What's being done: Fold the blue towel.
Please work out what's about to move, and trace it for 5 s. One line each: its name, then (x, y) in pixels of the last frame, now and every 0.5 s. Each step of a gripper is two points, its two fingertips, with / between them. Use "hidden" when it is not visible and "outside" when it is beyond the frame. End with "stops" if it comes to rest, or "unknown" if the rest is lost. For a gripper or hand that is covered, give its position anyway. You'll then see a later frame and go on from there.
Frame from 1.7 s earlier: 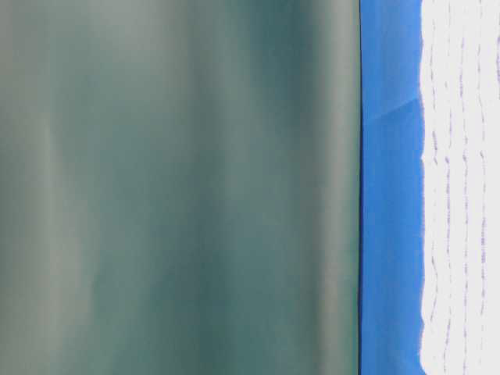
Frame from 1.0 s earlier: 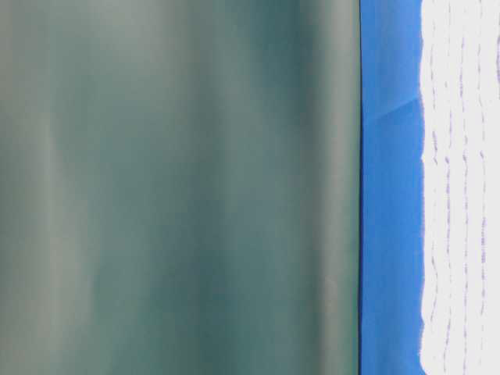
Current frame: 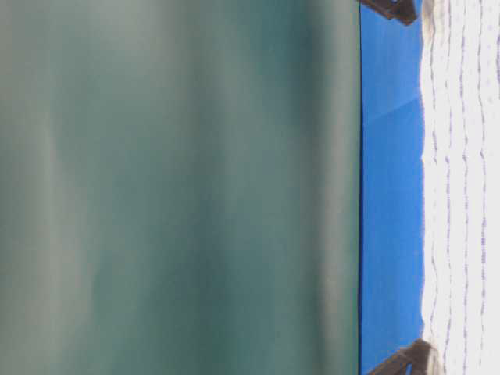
white towel with blue stripes: (462, 187) (460, 188) (457, 189) (455, 189) (466, 199) (478, 209) (492, 202) (497, 187) (496, 185) (495, 183) (494, 180)
left gripper: (423, 341)/(437, 353) (414, 340)/(426, 350) (404, 339)/(415, 347) (395, 337)/(403, 344) outside outside outside outside outside outside outside
right gripper: (407, 23)/(415, 17) (403, 21)/(411, 16) (400, 20)/(408, 14) (396, 19)/(405, 12) outside outside outside outside outside outside outside

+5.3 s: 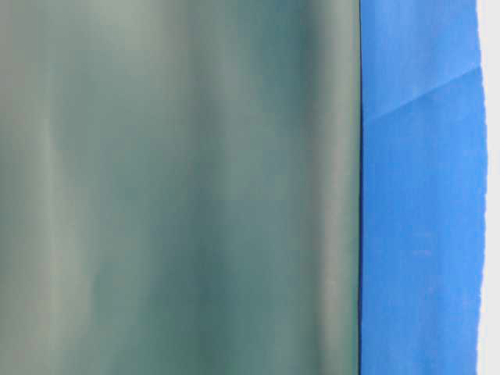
white towel with blue stripes: (491, 187) (443, 187) (432, 180) (409, 175) (404, 74) (401, 40) (430, 75) (430, 145) (437, 157) (437, 168) (442, 179)
left gripper: outside outside (376, 367)/(384, 371) (366, 199)/(380, 209) (372, 37)/(387, 48) outside (453, 1)/(469, 5) (479, 89)/(495, 98) (497, 115)/(498, 127) (498, 193)/(498, 208) (449, 231)/(455, 244)
right gripper: outside outside (330, 10)/(338, 6) (293, 95)/(300, 90) (270, 133)/(276, 128) outside (311, 149)/(317, 144) (323, 195)/(330, 189) (338, 195)/(346, 189) (340, 199)/(347, 194) (335, 199)/(342, 193)

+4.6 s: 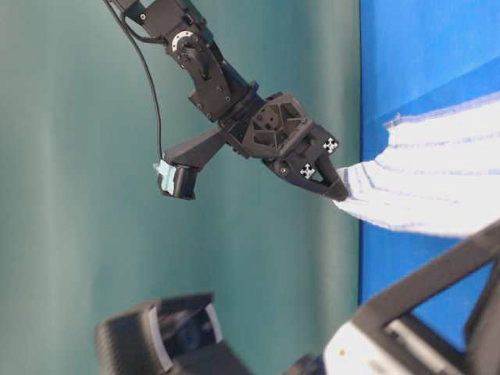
white towel with blue stripes: (439, 173) (444, 181) (447, 186) (447, 186) (447, 186) (447, 186) (447, 186) (447, 186) (446, 186) (444, 186) (440, 188)
left gripper: (498, 215)/(498, 230) (431, 237)/(438, 248) (339, 266)/(351, 275) (252, 323)/(264, 330) (241, 359)/(253, 366) outside (303, 275)/(310, 280) (372, 227)/(379, 231) (396, 221)/(403, 225) (393, 223)/(399, 226) (382, 222)/(389, 225)
right gripper: (340, 200)/(347, 195) (333, 198)/(340, 193) (311, 177)/(318, 172) (266, 102)/(278, 96) (261, 51)/(279, 42) (281, 55)/(297, 44) (321, 105)/(328, 99) (380, 137)/(387, 132) (399, 139)/(405, 134) (393, 142)/(400, 137) (385, 146)/(392, 141)

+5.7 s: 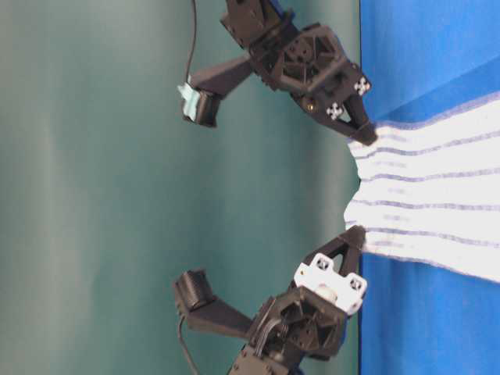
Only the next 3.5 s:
white towel with blue stripes: (432, 190) (438, 185) (458, 179) (469, 176) (474, 181) (480, 190) stops
left gripper: (358, 227)/(364, 230) (390, 234)/(398, 240) (446, 251)/(460, 260) (475, 261)/(492, 271) (458, 273)/(485, 289) (427, 290)/(467, 315) outside outside
right gripper: (369, 145)/(376, 139) (393, 122)/(402, 116) (443, 100)/(454, 91) (473, 88)/(487, 78) (456, 90)/(480, 76) (356, 75)/(382, 48) (259, 41)/(270, 2) outside

